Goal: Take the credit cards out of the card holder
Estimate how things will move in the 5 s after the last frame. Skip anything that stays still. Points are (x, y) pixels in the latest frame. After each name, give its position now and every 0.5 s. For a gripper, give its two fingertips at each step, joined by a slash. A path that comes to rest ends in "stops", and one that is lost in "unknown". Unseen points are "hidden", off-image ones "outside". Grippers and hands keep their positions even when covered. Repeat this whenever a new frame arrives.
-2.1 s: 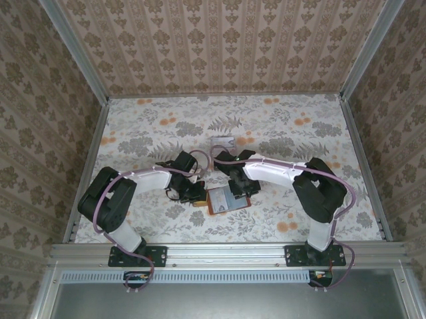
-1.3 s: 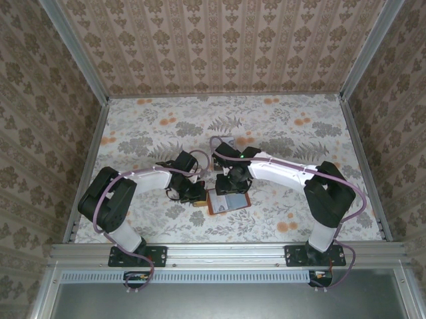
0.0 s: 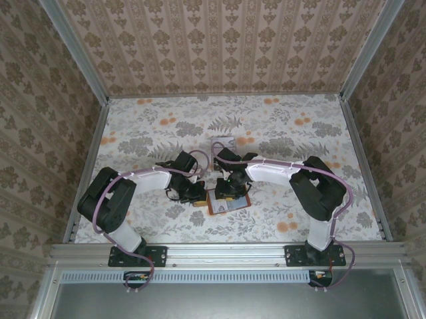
white patterned credit card: (218, 201) (220, 200) (220, 200) (221, 199) (217, 198) (216, 197) (216, 197) (216, 197) (216, 197) (223, 197) (228, 197)
robot's left gripper: (205, 201)/(205, 201) (202, 202)/(202, 201) (203, 202)/(203, 202) (202, 201)/(203, 201) (198, 195)/(198, 195) (207, 197)/(207, 197) stops
robot's right gripper: (219, 198)/(226, 199) (220, 198)/(228, 198) (223, 197)/(231, 197) (226, 195)/(234, 195) (224, 194)/(231, 196) (219, 192)/(225, 193) (220, 193)/(226, 195) (220, 195)/(224, 196) (223, 194)/(224, 194) (230, 194)/(231, 194) (236, 192)/(236, 192)

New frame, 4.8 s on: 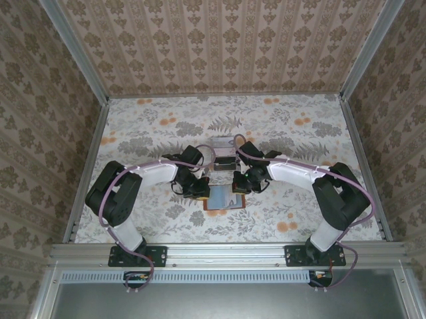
white patterned credit card: (229, 197) (226, 197) (226, 197) (232, 185) (228, 167) (226, 148) (224, 141) stops
robot's left gripper: (207, 197)/(207, 197) (207, 197)/(208, 197) (206, 197)/(206, 197) (200, 187)/(200, 187) (188, 184)/(189, 184) (183, 185)/(183, 185) (181, 185)/(181, 185) (181, 186)/(181, 186) (180, 185)/(181, 184) (163, 175)/(182, 172) (133, 159)/(157, 157)
robot's right gripper: (235, 192)/(235, 192) (230, 191)/(232, 191) (229, 192)/(230, 192) (231, 180)/(232, 180) (231, 166)/(231, 166) (230, 149)/(230, 149) (227, 139)/(227, 139) (226, 142)/(226, 141) (224, 134)/(224, 129) (234, 136)/(243, 115) (269, 143)/(290, 131)

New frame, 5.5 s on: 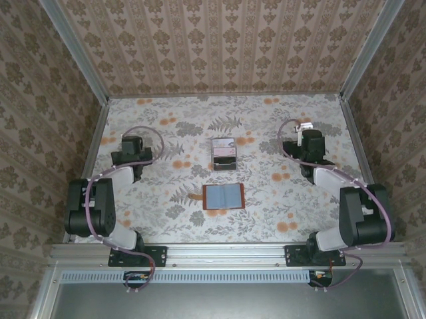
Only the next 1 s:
robot's right gripper: (290, 142)/(314, 140) (291, 148)/(316, 148) (284, 149)/(307, 148)

